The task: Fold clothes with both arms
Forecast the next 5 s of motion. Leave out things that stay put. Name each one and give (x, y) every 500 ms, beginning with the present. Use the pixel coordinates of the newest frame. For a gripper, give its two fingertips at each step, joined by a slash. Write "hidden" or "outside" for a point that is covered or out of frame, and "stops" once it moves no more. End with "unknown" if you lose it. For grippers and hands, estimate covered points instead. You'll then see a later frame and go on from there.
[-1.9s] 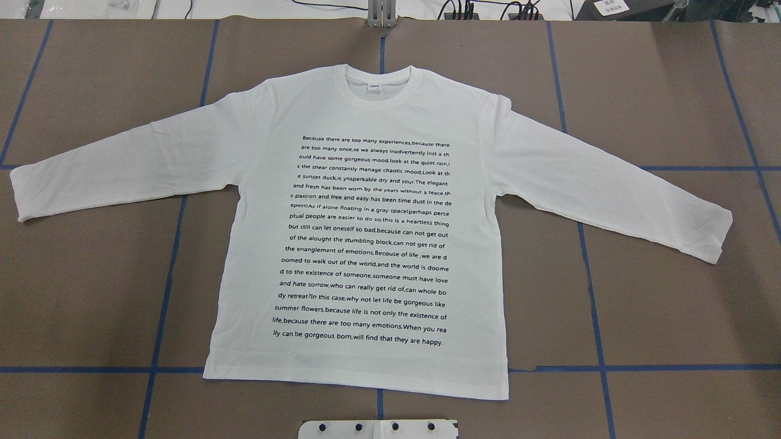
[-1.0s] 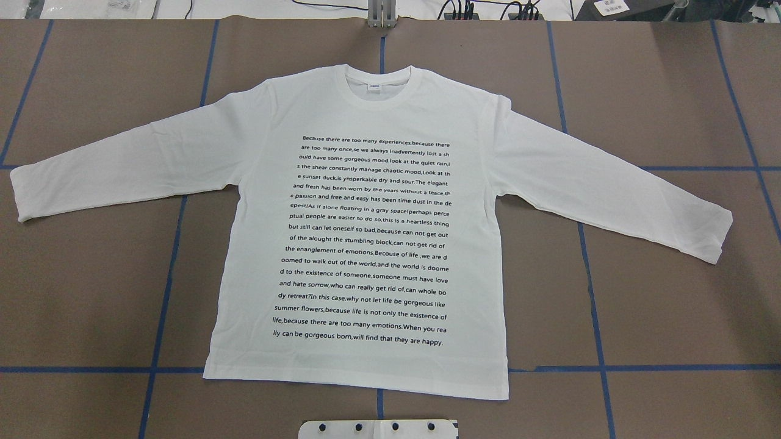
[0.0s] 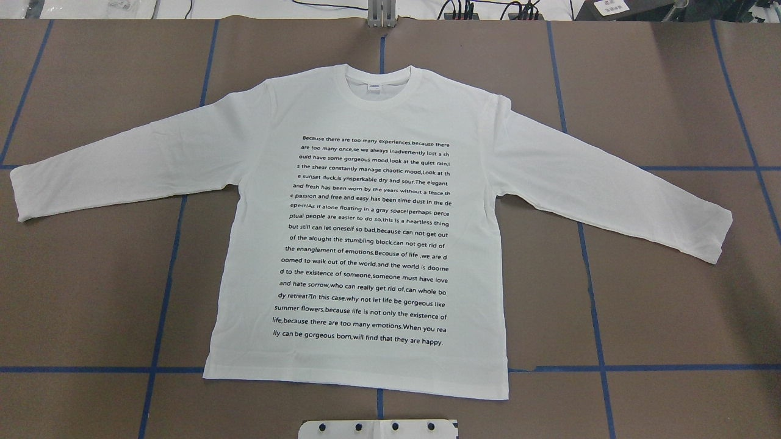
white long-sleeve shirt with black text: (367, 222) (367, 222) (367, 222) (367, 222) (367, 222) (365, 222) (358, 220) (348, 219) (341, 219) (336, 221) (332, 224)
robot's right gripper: outside (757, 195)/outside (699, 230)/(736, 236) (698, 240)/(726, 244) (708, 241)/(710, 242) (699, 233)/(700, 233) (633, 167)/(635, 167) (542, 99)/(544, 99) (442, 49)/(444, 49) (351, 63)/(353, 63) (307, 99)/(308, 99)

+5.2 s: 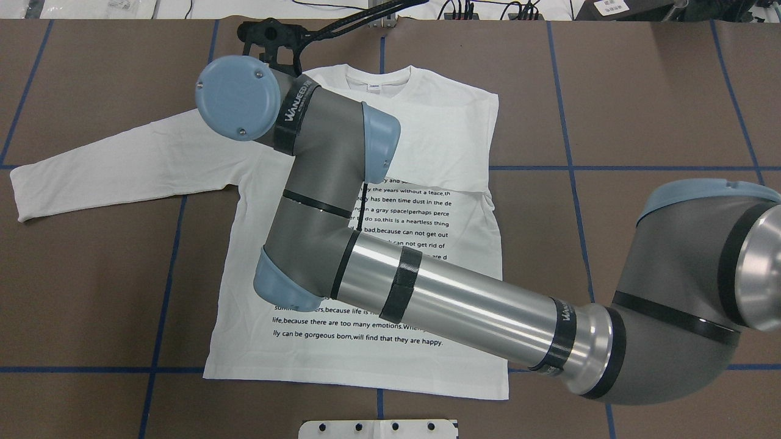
robot's left gripper: outside outside outside outside outside outside outside/(15, 193) outside/(23, 213) (0, 198)/(33, 222) (12, 204)/(34, 221) (16, 206)/(36, 221)
robot's right gripper: (292, 110)/(294, 110) (274, 142)/(275, 142) (262, 148)/(284, 148) (269, 130)/(319, 133) (364, 80)/(411, 87) (504, 66)/(554, 65) (629, 75)/(677, 65) (658, 81)/(705, 71) stops

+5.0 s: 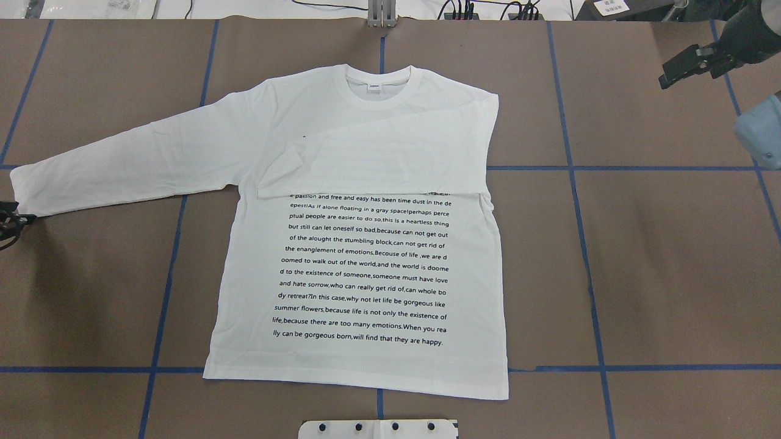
white long-sleeve shirt with black text: (331, 224) (331, 224) (336, 224) (343, 225) (350, 228) (357, 231) (363, 234) stops
robot's left gripper: (17, 206)/(35, 221) (31, 210)/(31, 211) (47, 189)/(47, 189) (100, 129)/(100, 129) (197, 54)/(197, 54) (326, 48)/(326, 48) (414, 141)/(414, 141) (443, 189)/(443, 189) (436, 201)/(462, 207) (364, 160)/(408, 176) (248, 92)/(284, 121)
robot's right gripper: (662, 84)/(709, 74) (662, 84)/(709, 74) (661, 83)/(708, 74) (661, 83)/(708, 74) (661, 83)/(708, 74) (661, 83)/(708, 74) (661, 83)/(708, 74) (662, 84)/(709, 74) (660, 83)/(707, 74) (614, 78)/(662, 73) (510, 111)/(559, 111)

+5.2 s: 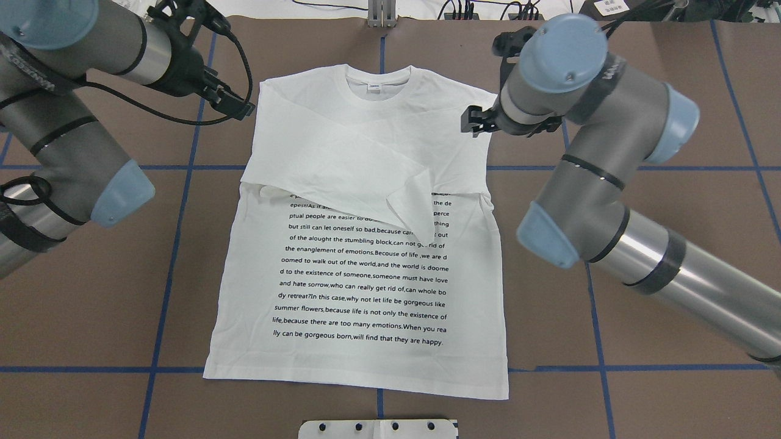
robot's left gripper: (220, 79)/(254, 110) (199, 72)/(233, 104) (197, 75)/(231, 107) (197, 75)/(230, 107) (197, 75)/(230, 107) (196, 76)/(230, 107) (196, 76)/(229, 108) (196, 77)/(229, 108) (195, 78)/(228, 110) (196, 81)/(230, 110) (203, 138)/(244, 154)
robot's right gripper: (477, 132)/(525, 132) (397, 165)/(443, 167) (370, 179)/(406, 182) (372, 194)/(403, 196) (378, 195)/(405, 196) (389, 196)/(406, 196) (401, 192)/(402, 192) (446, 192)/(447, 192) (470, 193)/(473, 193) (456, 181)/(488, 178) (472, 208)/(523, 209)

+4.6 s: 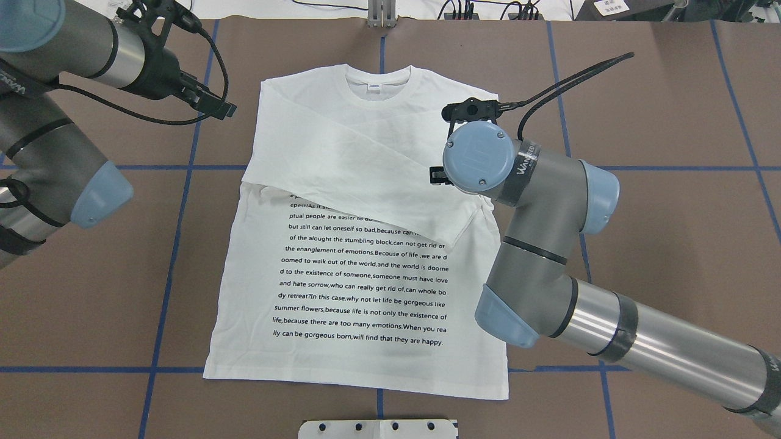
robot's left gripper: (198, 86)/(234, 112) (202, 157)/(243, 172) (195, 250)/(239, 259) (199, 325)/(245, 332) (199, 354)/(241, 360) (199, 361)/(238, 367) (208, 363)/(233, 367) (219, 365)/(222, 365) (225, 363)/(226, 363) (240, 361)/(241, 361) (245, 364)/(246, 364)
robot's right gripper: (454, 180)/(494, 177) (476, 220)/(527, 224) (486, 284)/(539, 292) (488, 296)/(541, 305) (488, 297)/(541, 306) (488, 299)/(541, 307) (488, 300)/(541, 308) (487, 303)/(540, 311) (484, 309)/(537, 317) (483, 343)/(529, 352) (481, 370)/(514, 376)

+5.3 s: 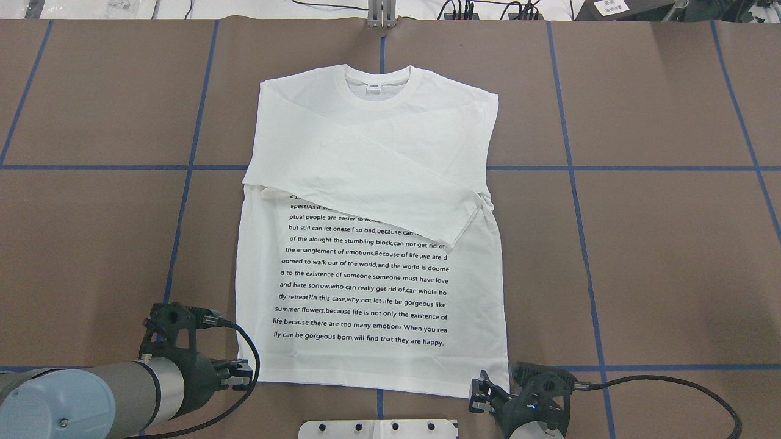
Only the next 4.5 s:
white long-sleeve shirt with black text: (371, 234) (371, 234) (371, 234) (371, 234) (374, 242) (376, 273) (375, 267) (375, 220) (369, 205) (366, 203)
robot's left gripper: (246, 364)/(246, 364) (245, 364)/(246, 364) (246, 364)/(247, 364) (246, 364)/(247, 364) (248, 365)/(249, 365) (210, 378)/(211, 378) (219, 318)/(220, 318) (212, 176)/(213, 177) (226, 120)/(226, 120) (236, 123)/(237, 123)
robot's right gripper: (482, 374)/(514, 380) (485, 379)/(515, 384) (487, 384)/(512, 387) (490, 384)/(502, 386) (507, 372)/(509, 372) (558, 380)/(560, 380) (559, 332)/(562, 333) (550, 213)/(552, 213) (514, 142)/(515, 143) (479, 123)/(481, 124)

